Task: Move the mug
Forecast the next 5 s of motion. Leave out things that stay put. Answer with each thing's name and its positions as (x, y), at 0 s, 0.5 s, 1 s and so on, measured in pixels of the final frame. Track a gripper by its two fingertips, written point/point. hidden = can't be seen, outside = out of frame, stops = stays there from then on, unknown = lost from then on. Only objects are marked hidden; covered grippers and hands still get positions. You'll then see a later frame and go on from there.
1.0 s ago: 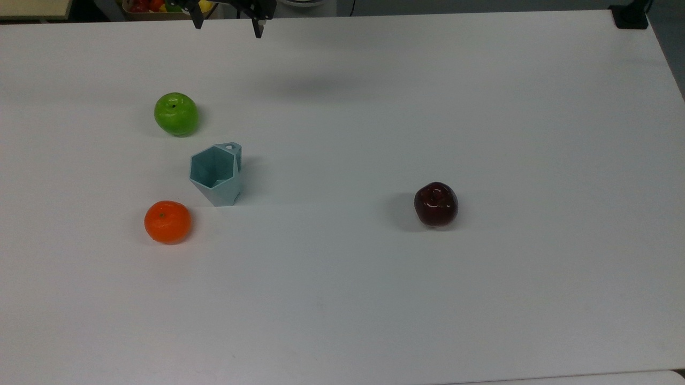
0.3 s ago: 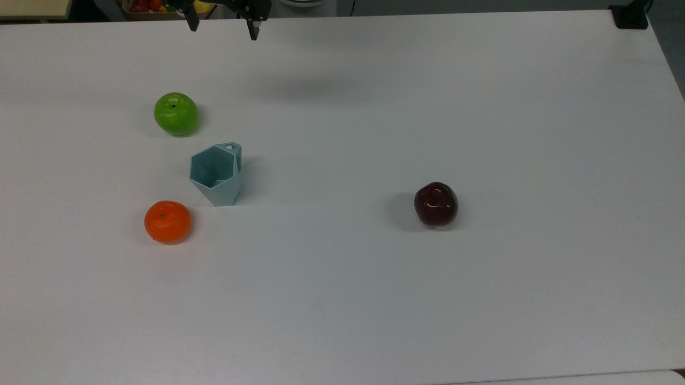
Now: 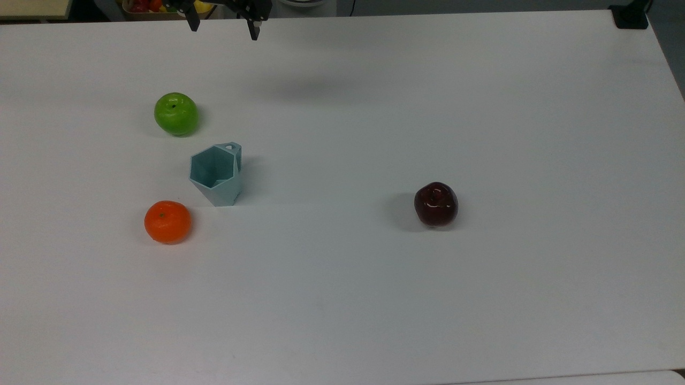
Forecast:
light blue hexagonal mug: (217, 173) (217, 173) (217, 173) (217, 173) (218, 174) (221, 179) (220, 184) (214, 180) (203, 169) (200, 157) (234, 125)
gripper: (199, 28)/(253, 35) (196, 51)/(247, 66) (201, 107)/(247, 122) (210, 126)/(249, 140) (223, 143)/(257, 156) (232, 155)/(247, 160) (234, 156)/(245, 160) (229, 153)/(240, 157) (217, 138)/(229, 143) (214, 127)/(226, 131) (236, 99)/(249, 102)

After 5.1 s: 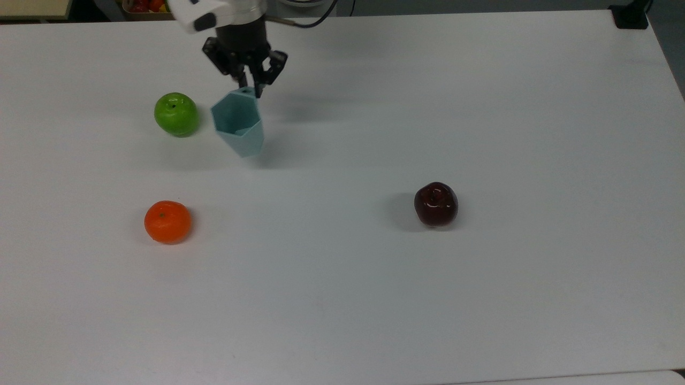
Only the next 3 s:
light blue hexagonal mug: (239, 121) (279, 103) (285, 106) (290, 108) stops
gripper: (244, 93)/(256, 96) (280, 74)/(291, 75) (282, 78)/(294, 78) (286, 82)/(302, 82) (269, 77)/(314, 78) (226, 38)/(279, 44) (212, 19)/(267, 25)

